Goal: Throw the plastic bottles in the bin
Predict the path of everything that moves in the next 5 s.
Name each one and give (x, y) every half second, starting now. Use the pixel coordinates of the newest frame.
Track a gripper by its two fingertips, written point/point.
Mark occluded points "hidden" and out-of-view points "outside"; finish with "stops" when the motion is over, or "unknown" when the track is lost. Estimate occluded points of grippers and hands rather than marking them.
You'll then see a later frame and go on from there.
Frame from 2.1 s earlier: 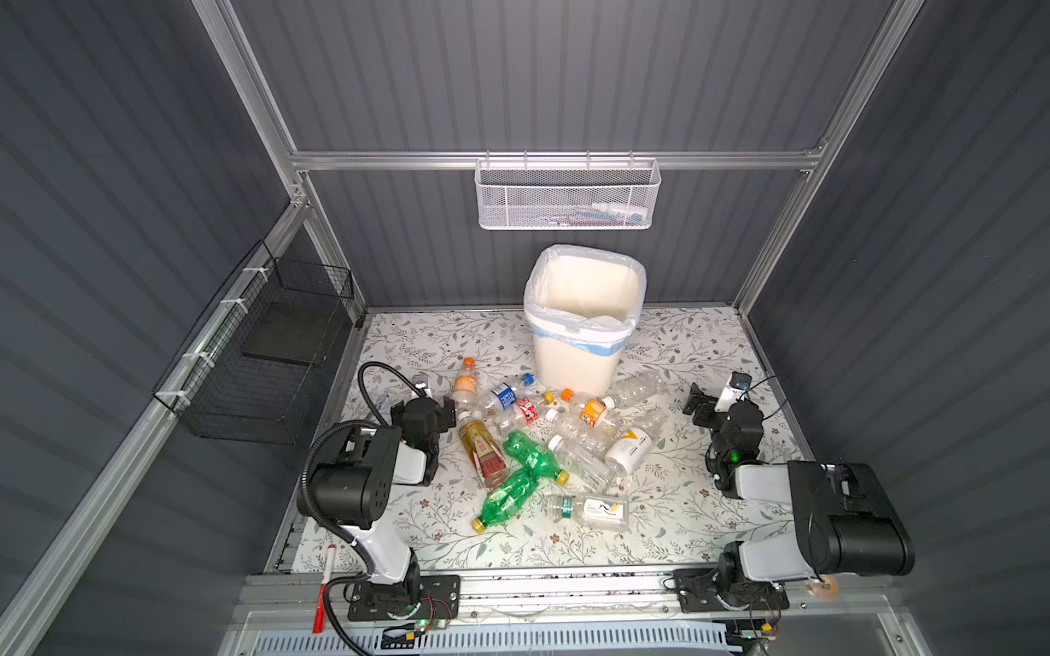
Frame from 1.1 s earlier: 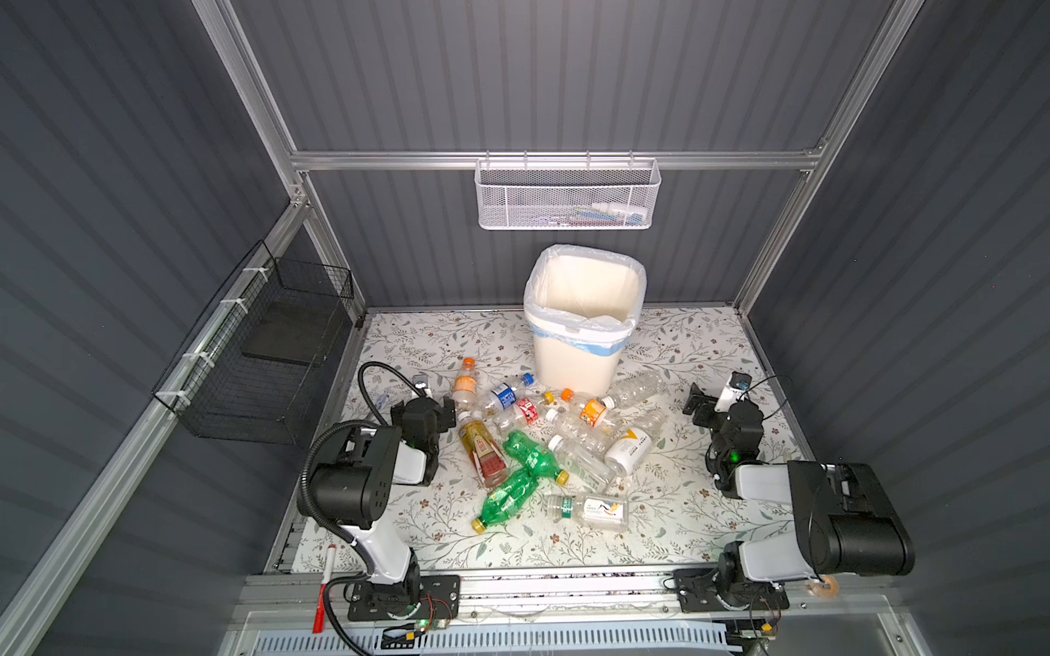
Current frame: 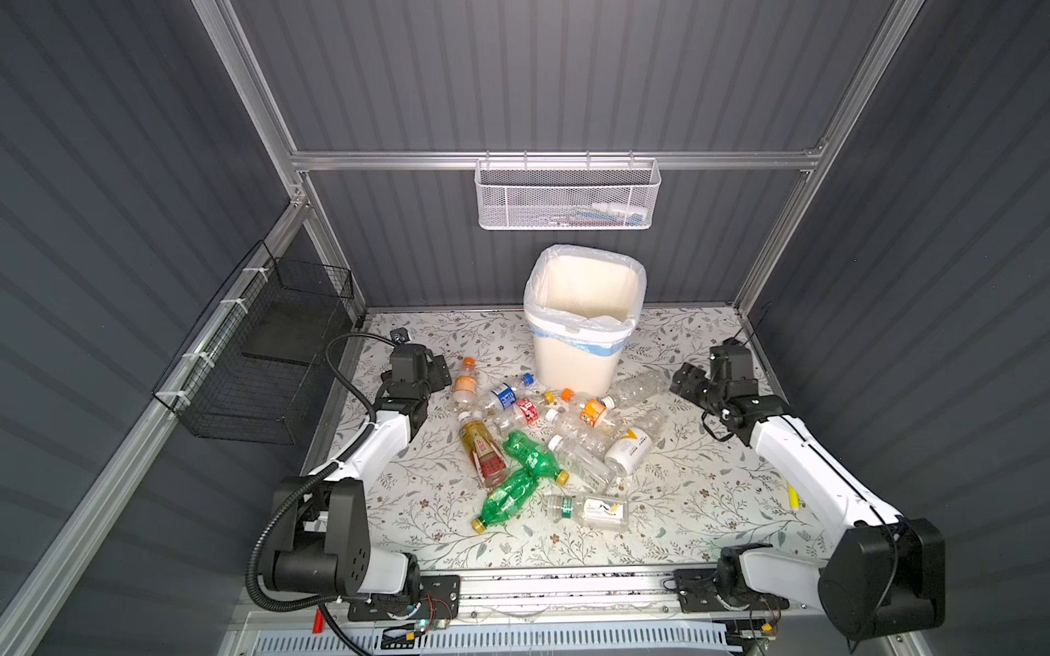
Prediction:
clear bottle with white and yellow label: (635, 443) (635, 443) (637, 444) (660, 435) (733, 351) (771, 226) hidden hidden hidden hidden hidden
orange-capped bottle with orange label: (466, 385) (466, 385) (466, 385) (466, 385) (466, 385) (466, 385) (466, 385) (466, 385) (465, 384) (453, 357) (474, 266)
left gripper: (420, 356)/(445, 359) (448, 367)/(459, 390) (453, 369)/(463, 394) (454, 371)/(464, 395) (456, 374)/(466, 399) (461, 374)/(469, 399) (463, 364)/(472, 390) (465, 371)/(478, 392) (462, 374)/(479, 386) (443, 359)/(467, 361) (457, 265)/(493, 271)
right gripper: (673, 387)/(684, 364) (635, 433)/(651, 412) (627, 431)/(646, 417) (646, 423)/(666, 407) (714, 348)/(745, 364) (738, 230)/(781, 256) (637, 241)/(663, 243) (693, 309)/(716, 306) (702, 369)/(721, 353) (698, 372)/(717, 356) (695, 374)/(715, 360)

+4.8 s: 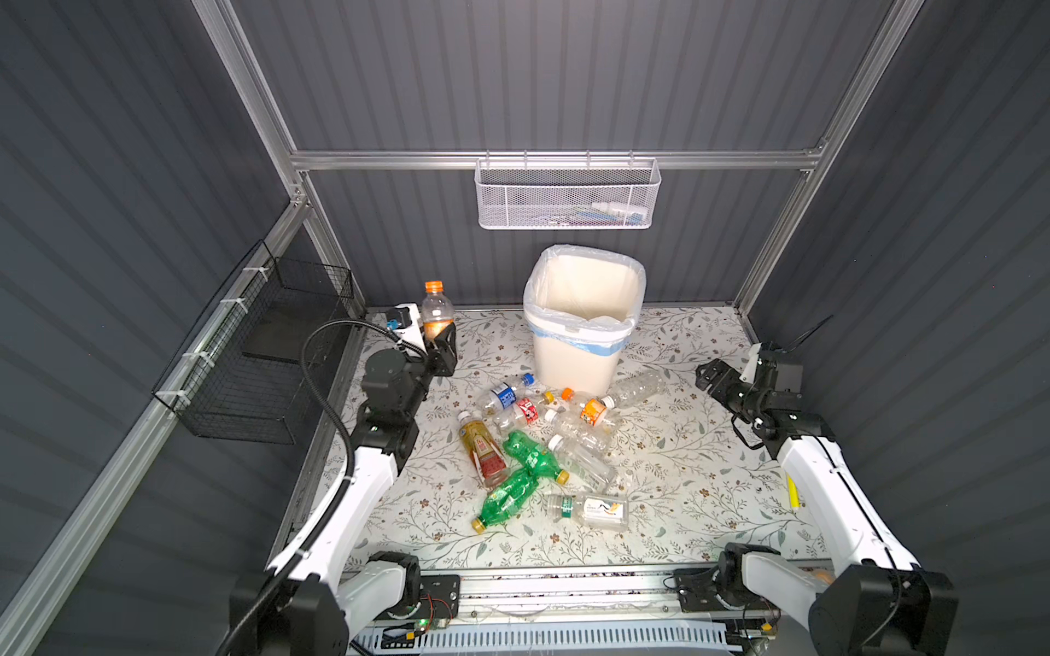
orange-capped bottle with orange label: (436, 320) (531, 186) hidden hidden hidden hidden hidden hidden hidden hidden hidden
clear unlabelled bottle with white cap: (633, 390) (633, 390) (633, 390) (633, 390) (633, 390) (645, 388) (691, 362) (730, 322) (625, 311) hidden hidden
left gripper: (422, 333)/(453, 326) (510, 164)/(553, 187) (473, 231)/(497, 216) (444, 310)/(458, 322) (441, 326)/(452, 343) (444, 330)/(455, 346) (448, 341)/(459, 356) (450, 351)/(462, 364) (452, 369)/(463, 383) (472, 397)/(479, 418) (486, 426)/(495, 448)
right gripper: (696, 376)/(715, 361) (694, 371)/(715, 359) (681, 384)/(701, 367) (644, 384)/(662, 367) (631, 380)/(649, 363) (641, 376)/(660, 361) (687, 346)/(710, 335) (732, 309)/(758, 327) (681, 266)/(707, 276) (705, 254)/(728, 261) (730, 311)/(751, 312)

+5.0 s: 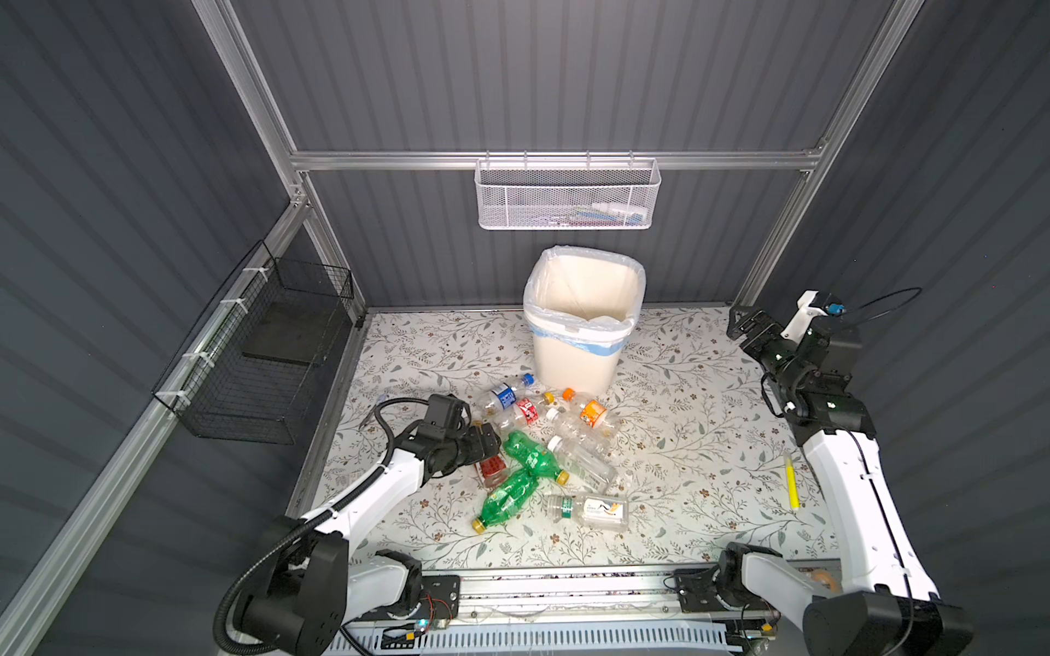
amber bottle with red label: (482, 449) (474, 438) (456, 387) (483, 263) (571, 275) hidden hidden hidden hidden hidden hidden
clear bottle with green neck band: (591, 512) (591, 512) (591, 512) (591, 512) (591, 512) (591, 512) (591, 512) (591, 511) (592, 510) (607, 481) (702, 353)
left gripper: (486, 426)/(495, 448) (472, 427)/(490, 437) (446, 393)/(477, 391) (465, 266)/(509, 264) (509, 206)/(541, 203) (433, 268)/(455, 259) (433, 319)/(450, 324) (435, 343)/(450, 353) (436, 343)/(451, 353) (438, 344)/(453, 353) (443, 351)/(459, 358)
right gripper: (730, 312)/(751, 312) (726, 319)/(748, 317) (713, 341)/(734, 334) (691, 359)/(711, 349) (665, 363)/(686, 351) (627, 416)/(649, 403) (596, 493)/(615, 476) (582, 522)/(600, 501) (580, 518)/(596, 499) (587, 482)/(609, 471) (676, 358)/(719, 364)

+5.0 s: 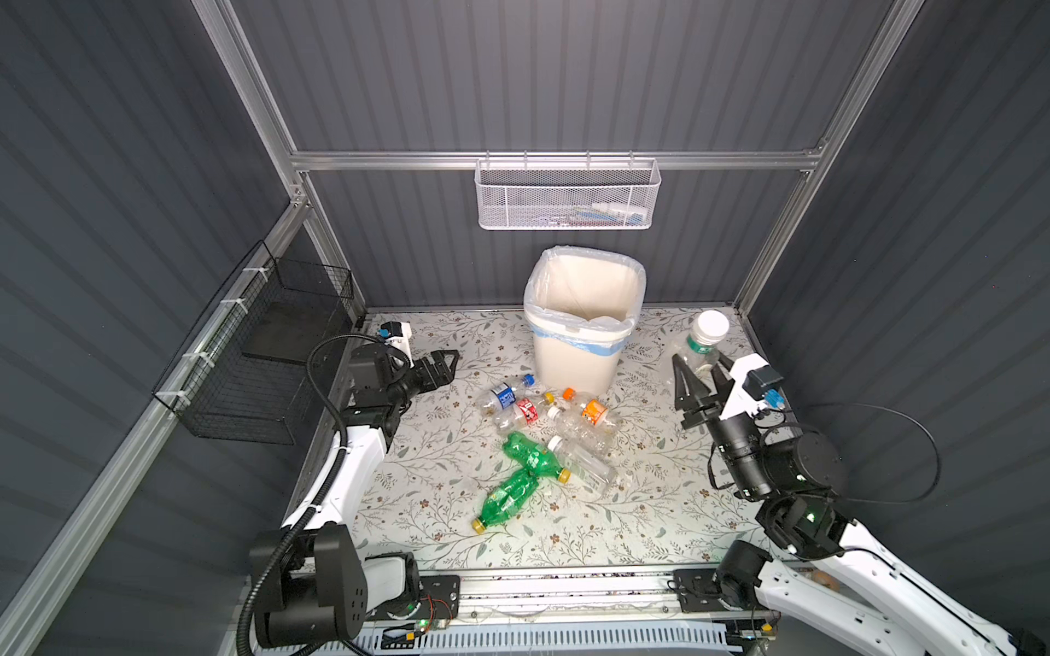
clear bottle with green neck band: (702, 353) (710, 297) (644, 307) (591, 315) (591, 315) (591, 315) (591, 315) (591, 315) (591, 315) (591, 315) hidden
green bottle with yellow cap: (507, 499) (507, 499) (507, 499) (507, 499) (507, 499) (507, 499) (510, 503) (527, 453) (529, 379) (517, 290) (554, 290)
left gripper: (443, 351)/(459, 358) (478, 385)/(495, 392) (505, 423)/(515, 440) (527, 462)/(533, 485) (520, 476)/(532, 501) (512, 484)/(528, 512) (510, 489)/(527, 507) (520, 441)/(540, 458) (517, 369)/(543, 386) (494, 269)/(545, 298) (535, 240)/(575, 256)
right gripper: (676, 358)/(719, 364) (711, 299)/(753, 311) (703, 303)/(736, 310) (699, 307)/(724, 309) (698, 314)/(722, 315) (696, 321)/(719, 321) (696, 325)/(720, 325) (668, 367)/(689, 356) (654, 369)/(674, 356) (655, 369)/(674, 357) (647, 375)/(667, 363)

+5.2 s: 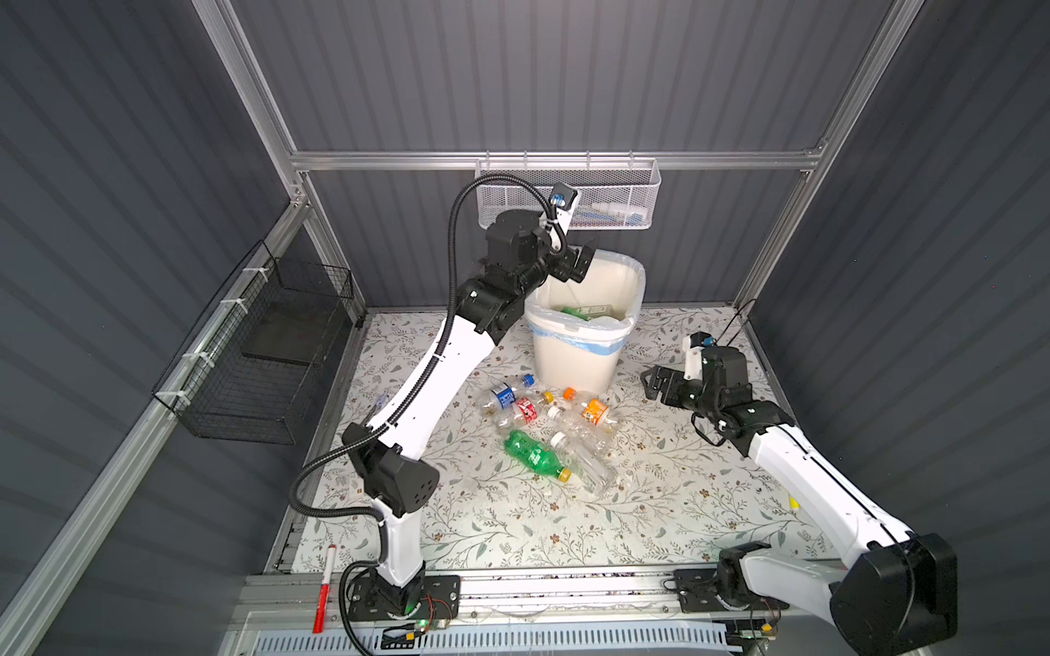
clear bottle with pale label: (586, 461) (586, 461) (586, 461) (606, 432) (627, 403) (638, 372) (614, 327) (589, 282) (608, 308) (611, 320) (610, 321)
left gripper: (571, 249)/(594, 253) (461, 267)/(476, 246) (472, 348)/(477, 372) (475, 355)/(480, 380) (477, 363)/(482, 389) (482, 371)/(486, 397) (494, 382)/(499, 409) (507, 394)/(512, 420) (517, 407)/(523, 434) (524, 426)/(534, 449) (519, 448)/(536, 452)
right gripper: (641, 379)/(661, 367) (609, 421)/(632, 410) (581, 474)/(600, 454) (601, 445)/(623, 431) (621, 417)/(646, 407) (635, 380)/(662, 376) (625, 315)/(652, 314) (615, 249)/(641, 251) (666, 288)/(691, 286) (676, 306)/(701, 307) (675, 316)/(699, 317)

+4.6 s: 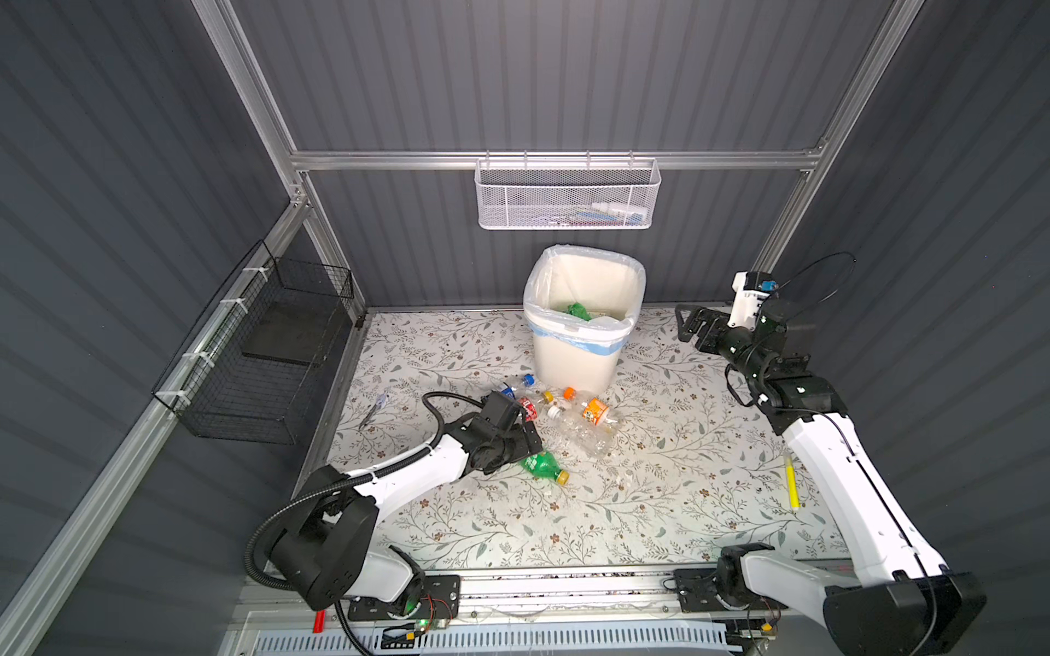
green bottle with yellow cap: (533, 458) (529, 462) (527, 431) (516, 361) (537, 275) (585, 276) (600, 308) stops
clear bottle with white and blue cap: (581, 431) (581, 431) (581, 431) (581, 431) (581, 431) (581, 431) (581, 431) (581, 431) (578, 431) (575, 426) (596, 405)
left gripper: (525, 430)/(536, 453) (518, 453)/(535, 451) (514, 432)/(538, 423) (500, 372)/(534, 363) (523, 269)/(565, 253) (526, 236)/(557, 219) (483, 298)/(494, 306) (470, 335)/(476, 362) (470, 343)/(476, 369) stops
right gripper: (676, 308)/(701, 310) (675, 318)/(698, 318) (671, 339)/(693, 337) (668, 359)/(689, 354) (667, 360)/(688, 355) (655, 374)/(675, 366) (615, 415)/(634, 401) (581, 440)/(600, 421) (568, 442)/(586, 423) (569, 437)/(586, 421) (590, 418)/(612, 407)

